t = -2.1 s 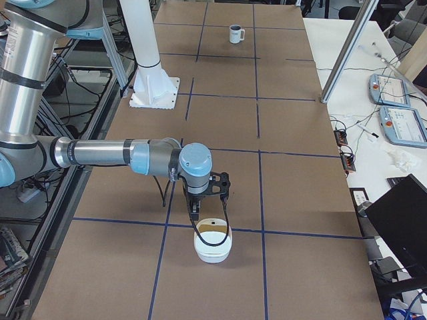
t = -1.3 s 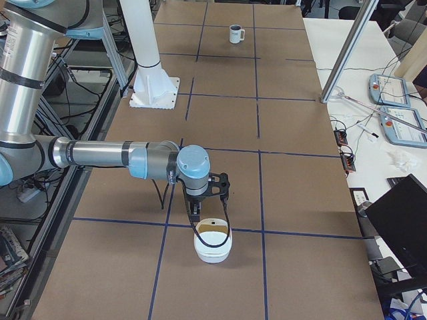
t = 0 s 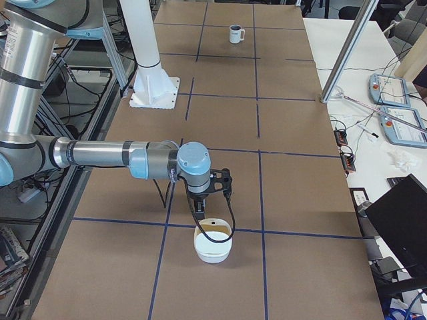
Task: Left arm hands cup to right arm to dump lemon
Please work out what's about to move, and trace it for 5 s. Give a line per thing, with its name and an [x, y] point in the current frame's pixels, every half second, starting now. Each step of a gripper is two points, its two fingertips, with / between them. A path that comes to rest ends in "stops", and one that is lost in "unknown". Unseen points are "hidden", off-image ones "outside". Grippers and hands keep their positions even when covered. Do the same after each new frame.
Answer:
white mug: [236, 34] [236, 34] [236, 34] [236, 34] [236, 34] [237, 33] [238, 33] [243, 37] [243, 48] [244, 56] [241, 63]
robot's left gripper: outside outside/[231, 4] [235, 14]/[236, 19] [237, 22]/[237, 27] [236, 27]/[235, 32] [235, 31]/[234, 33] [238, 29]/[238, 29] [243, 32]/[243, 32] [240, 43]/[241, 43] [239, 51]/[239, 51] [238, 57]/[238, 57]
robot's right gripper: [200, 191]/[201, 214] [201, 188]/[203, 211] [201, 185]/[203, 208] [201, 183]/[203, 206] [201, 182]/[203, 205] [202, 180]/[205, 203] [220, 154]/[226, 174] [240, 113]/[245, 129] [233, 88]/[239, 101] [224, 70]/[230, 81] [224, 67]/[230, 76]

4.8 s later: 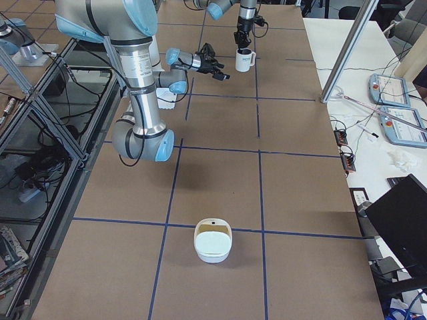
white mug: [244, 60] [238, 65] [235, 67] [232, 68] [231, 68] [230, 67] [229, 68] [229, 69] [228, 78] [222, 112] [217, 147]
robot's left gripper: [239, 55]/[240, 55] [234, 60]/[235, 60] [230, 63]/[230, 63] [228, 62]/[228, 63] [226, 61]/[227, 62] [225, 61]/[225, 61] [224, 61]/[225, 62] [221, 55]/[227, 60] [219, 47]/[227, 53] stops
robot's right gripper: [224, 68]/[230, 78] [224, 66]/[230, 75] [224, 65]/[230, 74] [225, 66]/[230, 74] [225, 67]/[230, 75] [225, 68]/[230, 76] [226, 69]/[231, 76] [226, 70]/[231, 77] [227, 76]/[231, 85] [222, 106]/[227, 120] [217, 137]/[220, 155]

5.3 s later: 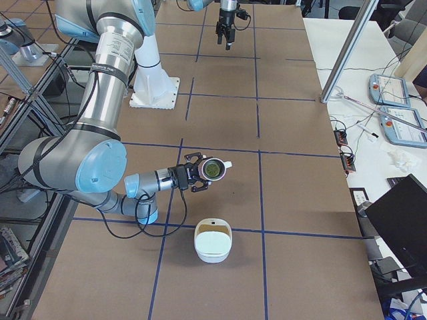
white mug: [213, 169] [210, 180] [208, 192] [207, 198] [207, 199] [208, 201] [208, 204] [207, 207] [212, 197] [224, 168] [234, 141]
yellow lemon: [212, 170] hidden hidden hidden [207, 225] hidden hidden hidden hidden hidden hidden
robot's right gripper: [213, 158]/[217, 177] [209, 169]/[211, 188] [206, 182]/[206, 199] [206, 188]/[204, 199] [209, 191]/[206, 196] [212, 191]/[208, 192] [211, 199]/[207, 195] [210, 206]/[205, 197] [211, 203]/[206, 196] [218, 169]/[214, 175] [238, 126]/[235, 142]

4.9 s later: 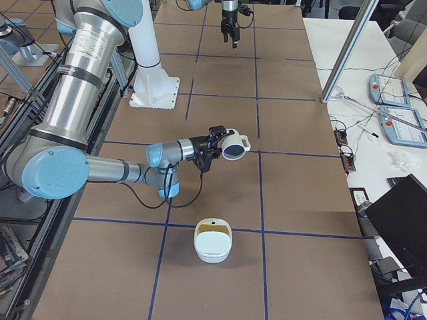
white mug: [234, 145] [237, 123] [241, 102] [245, 81] [244, 77] [242, 74] [242, 73] [242, 73] [243, 72] [243, 72] [243, 60]
robot's left gripper: [227, 43]/[235, 48] [228, 44]/[235, 49] [231, 45]/[237, 51] [237, 49]/[243, 56] [237, 52]/[243, 60] [236, 55]/[242, 62] [236, 58]/[241, 65] [237, 60]/[241, 66] [238, 63]/[240, 66] [239, 64]/[240, 64] [243, 58]/[243, 59]
robot's right gripper: [235, 131]/[231, 146] [251, 111]/[250, 129] [257, 95]/[258, 110] [244, 79]/[246, 90] [241, 76]/[242, 85] [241, 75]/[243, 84] [241, 74]/[243, 83] [241, 73]/[243, 82] [241, 73]/[243, 82] [239, 74]/[241, 83] [235, 81]/[238, 91]

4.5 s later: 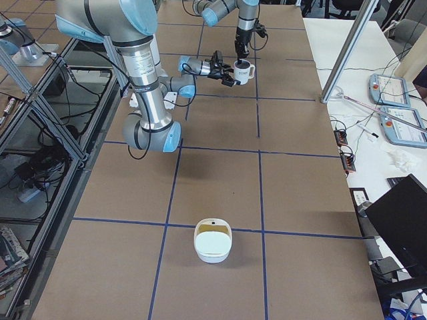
white mug: [243, 72] [243, 60] [243, 49] [243, 40] [241, 36] [239, 31] [237, 30] [235, 33] stops
robot's left gripper: [239, 64]/[240, 64] [242, 59]/[243, 59] [244, 43]/[245, 43] [243, 29]/[243, 29] [242, 22]/[242, 22] [239, 22]/[239, 23] [237, 23]/[237, 24] [235, 27]/[235, 28] [234, 28]/[234, 30] [235, 12]/[235, 17] [236, 1]/[235, 6]
robot's right gripper: [239, 74]/[241, 83] [235, 81]/[238, 90] [239, 82]/[242, 92] [248, 91]/[252, 103] [267, 103]/[272, 118] [264, 119]/[271, 136] [259, 125]/[267, 142] [259, 125]/[266, 142] [258, 124]/[265, 142] [258, 126]/[264, 144] [259, 134]/[264, 153]

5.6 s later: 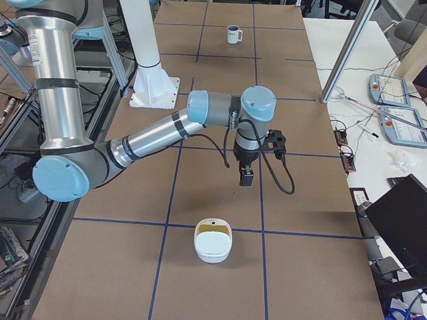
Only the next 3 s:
robot's right gripper: [239, 161]/[243, 183] [219, 174]/[220, 197] [209, 194]/[210, 217] stops

